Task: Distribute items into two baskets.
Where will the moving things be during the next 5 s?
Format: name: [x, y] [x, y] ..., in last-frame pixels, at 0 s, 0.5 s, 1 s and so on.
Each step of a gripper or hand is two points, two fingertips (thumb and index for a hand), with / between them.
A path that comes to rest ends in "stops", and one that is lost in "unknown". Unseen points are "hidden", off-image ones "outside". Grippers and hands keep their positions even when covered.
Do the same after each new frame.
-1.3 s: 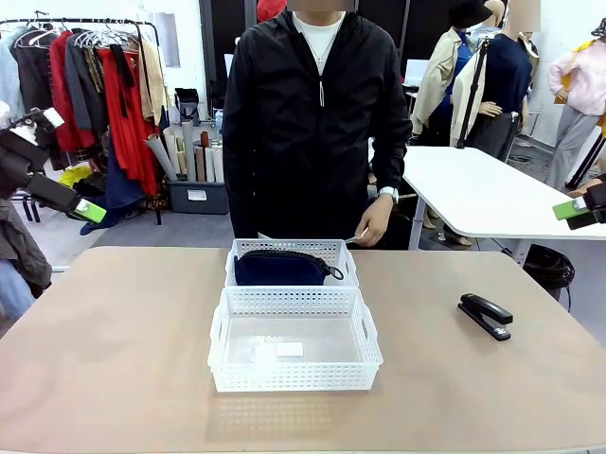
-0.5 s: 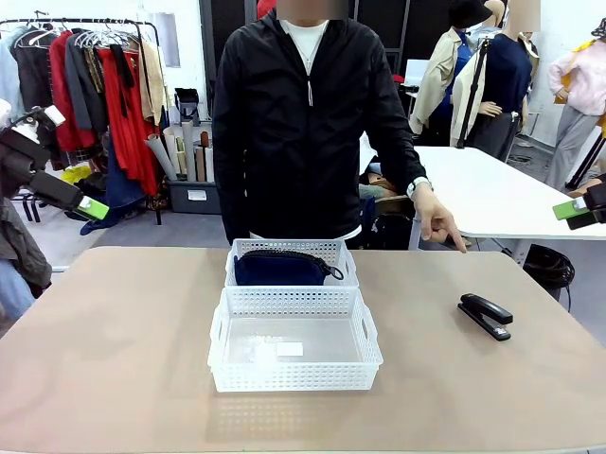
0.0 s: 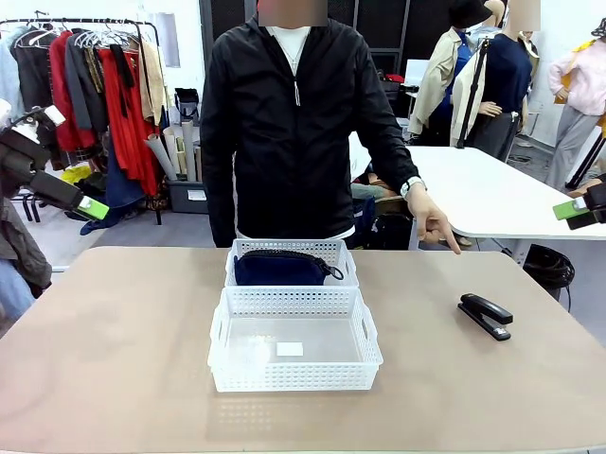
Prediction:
hand on the right: [420, 238]/[459, 253] [422, 240]/[461, 255] [424, 242]/[463, 258] [426, 244]/[465, 261] [426, 247]/[465, 265] [425, 249]/[464, 266] [423, 249]/[461, 267] [420, 251]/[457, 269] [418, 252]/[455, 270] [418, 252]/[454, 270] [402, 246]/[427, 264]
robot's right gripper: [567, 226]/[555, 214] [562, 228]/[549, 216] [532, 242]/[511, 234] [523, 253]/[496, 251] [517, 266]/[489, 269] [511, 280]/[484, 286] [502, 293]/[475, 299] [495, 298]/[469, 305] [499, 302]/[473, 310] [497, 302]/[470, 309] [491, 306]/[472, 312]

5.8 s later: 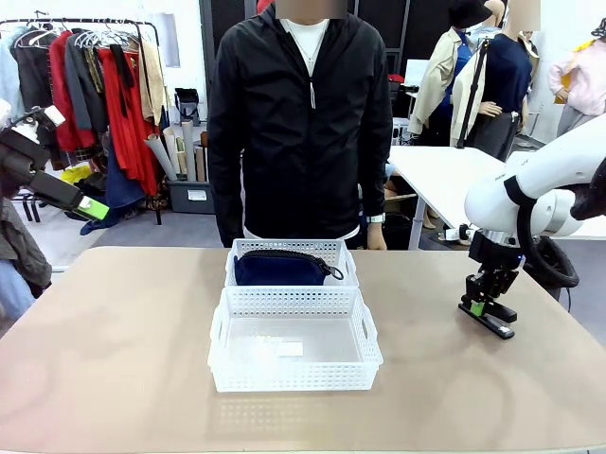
black stapler: [489, 316] [490, 310] [523, 265] [524, 250] [517, 243] [511, 236] [511, 236] [508, 236] [486, 238] [438, 249] [401, 261]
hand on the left: outside outside outside outside outside [299, 217]/[290, 233] [300, 246]/[280, 277] [299, 248]/[279, 279] stops
hand on the right: [371, 255]/[380, 266] [355, 255]/[361, 267] [359, 255]/[367, 267] [357, 255]/[365, 267] [354, 255]/[362, 267] [351, 255]/[359, 266] [351, 254]/[359, 265] [351, 256]/[359, 268] [352, 257]/[360, 269] stops
robot's right gripper: [486, 310]/[476, 312] [486, 305]/[477, 308] [516, 258]/[508, 262] [512, 233]/[509, 239] [500, 232]/[498, 239] [501, 232]/[499, 239] [501, 232]/[499, 239] [501, 232]/[499, 239] [475, 233]/[473, 241] [426, 246]/[426, 255] [391, 259]/[393, 269]

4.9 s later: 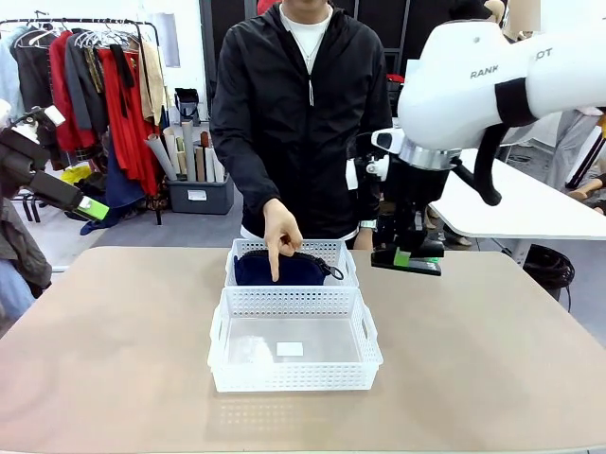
black stapler: [407, 258] [378, 270] [347, 282] [322, 292] [301, 308] [298, 319] [299, 332] [301, 341] [301, 343] stops
hand on the left: [295, 249]/[275, 280] [297, 248]/[276, 278] [300, 249]/[278, 278] [298, 249]/[276, 278] [296, 249]/[274, 278] [297, 241]/[278, 267] [301, 204]/[295, 218] outside outside outside outside
robot's right gripper: [397, 256]/[399, 266] [367, 270]/[370, 280] [339, 281]/[341, 292] [310, 292]/[313, 303] [289, 309]/[292, 321] [288, 319]/[292, 331] [289, 334]/[292, 346] [290, 344]/[294, 355] [291, 343]/[295, 356] [291, 322]/[297, 348] [297, 308]/[304, 341]

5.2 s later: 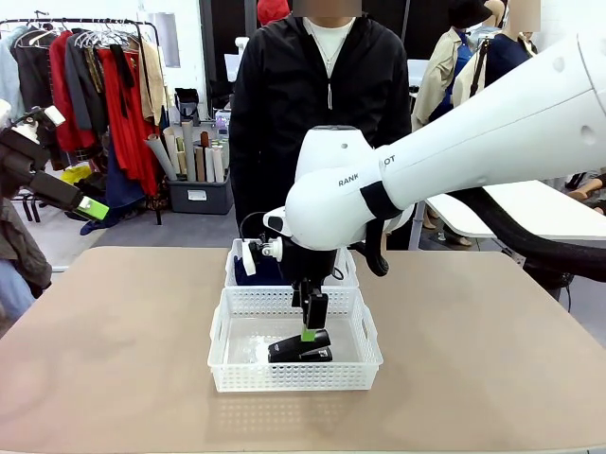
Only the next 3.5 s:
robot's right gripper: [296, 309]/[304, 342] [296, 310]/[303, 343] [297, 309]/[304, 341] [364, 263]/[360, 284] [458, 250]/[452, 258] [492, 224]/[486, 216] [519, 243]/[514, 232] [523, 246]/[518, 237]

